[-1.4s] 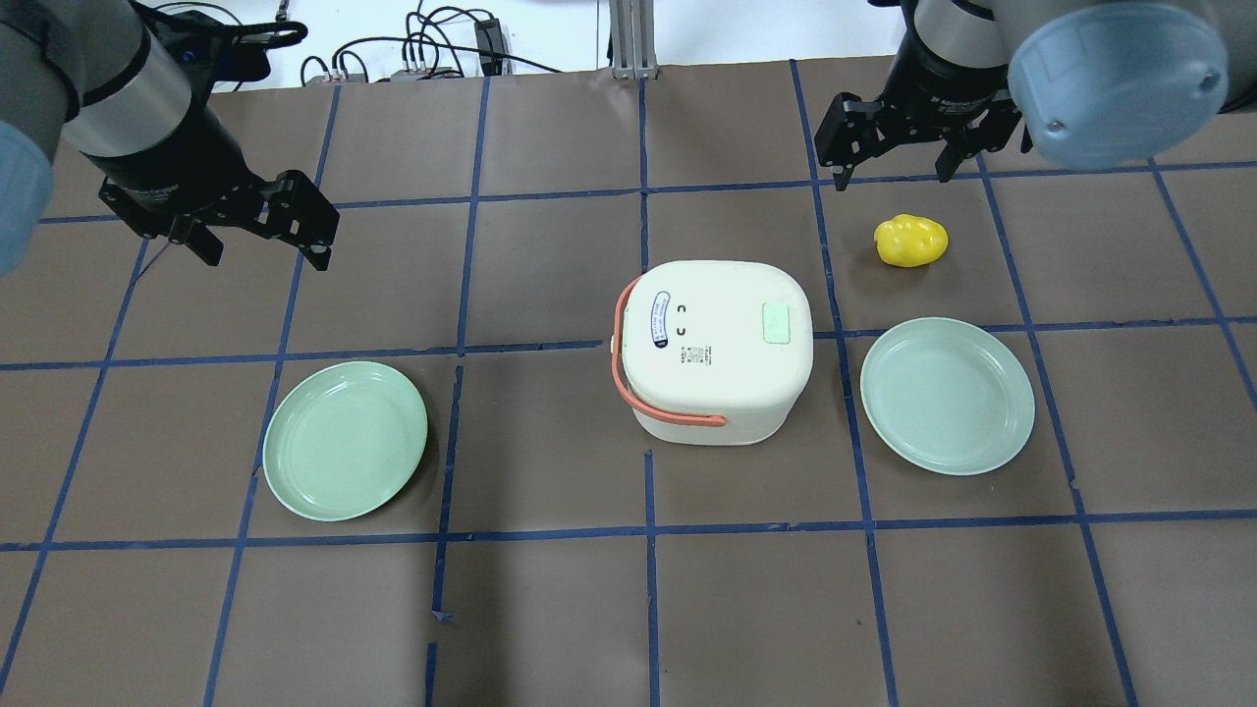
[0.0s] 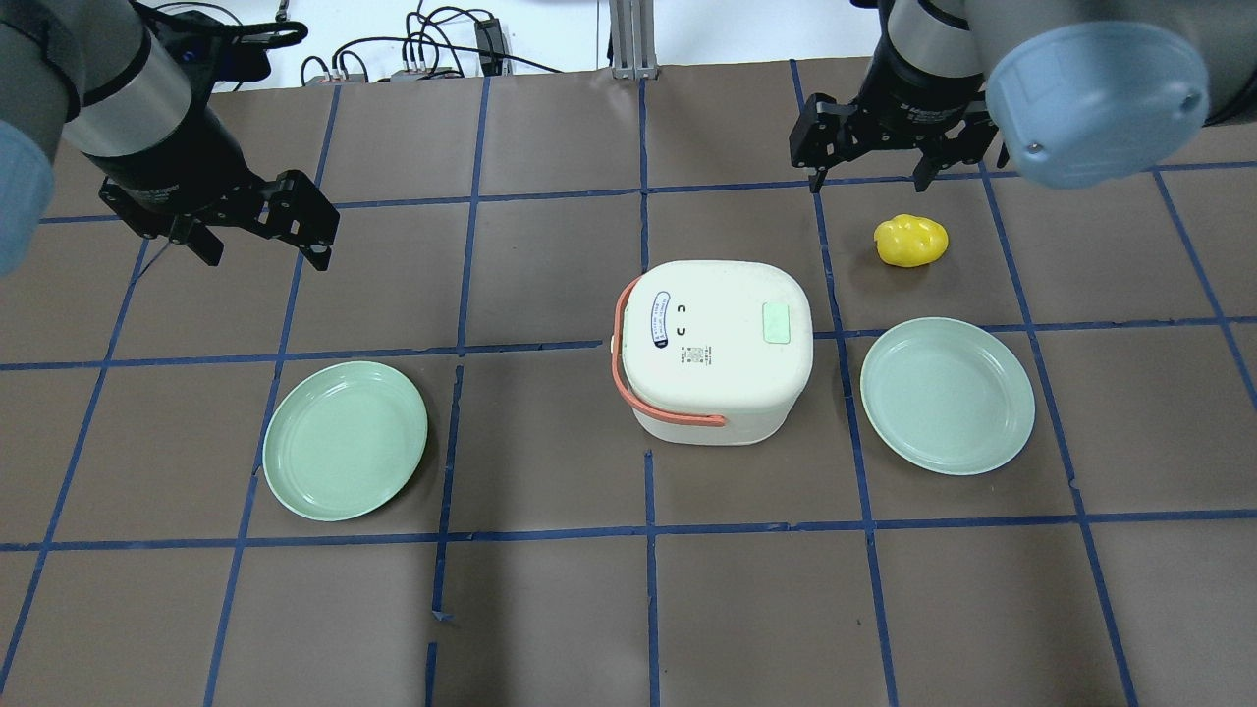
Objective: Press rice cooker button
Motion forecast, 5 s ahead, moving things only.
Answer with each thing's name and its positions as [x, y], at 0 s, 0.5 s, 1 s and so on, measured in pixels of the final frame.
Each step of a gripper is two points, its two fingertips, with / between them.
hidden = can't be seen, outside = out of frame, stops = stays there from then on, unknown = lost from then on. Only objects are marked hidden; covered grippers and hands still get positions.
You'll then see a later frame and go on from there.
robot's right gripper: [817, 185]/[913, 183] [743, 237]/[836, 240] [766, 281]/[806, 281] [791, 284]/[792, 284] [797, 289]/[798, 289] [789, 299]/[791, 299] [783, 315]/[788, 315] [782, 328]/[787, 328] stops

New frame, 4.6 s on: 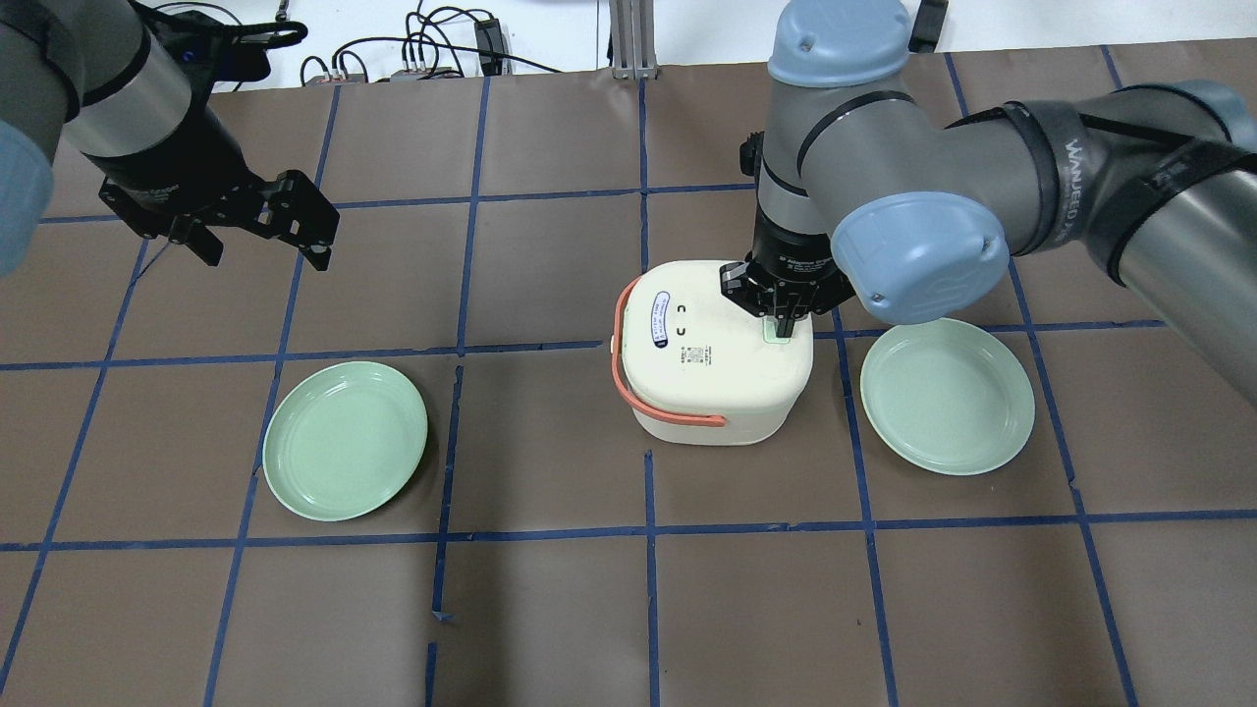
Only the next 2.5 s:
white rice cooker lid: [717, 336] [717, 336] [714, 324] [711, 312] [660, 287] [636, 283]
robot's right gripper: [781, 329]/[785, 329] [779, 332]/[783, 332] [778, 326]/[784, 326] [769, 258]/[820, 256] [819, 202]/[917, 196] [843, 194]/[943, 187]

